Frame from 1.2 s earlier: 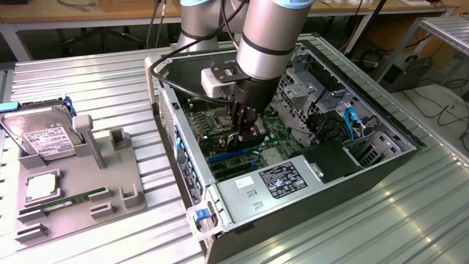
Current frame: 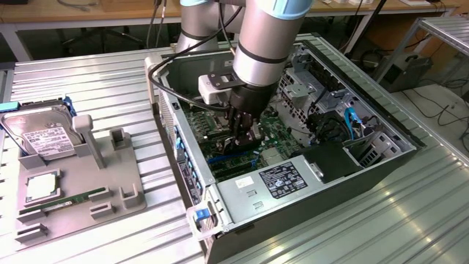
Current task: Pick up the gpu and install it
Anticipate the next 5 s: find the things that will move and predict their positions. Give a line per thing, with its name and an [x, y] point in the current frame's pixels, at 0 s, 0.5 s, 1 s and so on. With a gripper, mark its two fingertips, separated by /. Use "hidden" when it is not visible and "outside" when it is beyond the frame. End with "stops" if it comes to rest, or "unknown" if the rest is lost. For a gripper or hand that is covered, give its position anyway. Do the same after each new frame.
gripper: [232, 142]/[235, 148] [232, 143]/[235, 149] [231, 140]/[234, 146] [229, 141]/[232, 148] [228, 142]/[231, 149] [228, 143]/[231, 150] [228, 144]/[231, 150] [228, 141]/[232, 150] [229, 134]/[233, 143] [228, 133]/[232, 140] [228, 138]/[228, 138]

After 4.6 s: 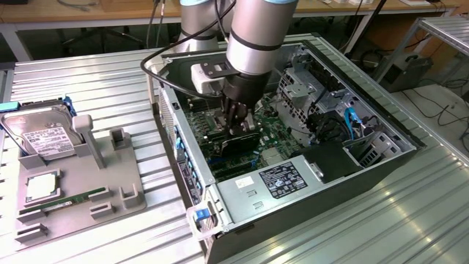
gripper: [229, 135]/[231, 139] [228, 138]/[228, 138] [227, 140]/[227, 140] [227, 141]/[227, 141] [226, 141]/[226, 141] [226, 142]/[226, 142] [225, 143]/[225, 143] [224, 144]/[225, 144] [225, 141]/[225, 141] [226, 136]/[226, 136] [226, 136]/[226, 136]

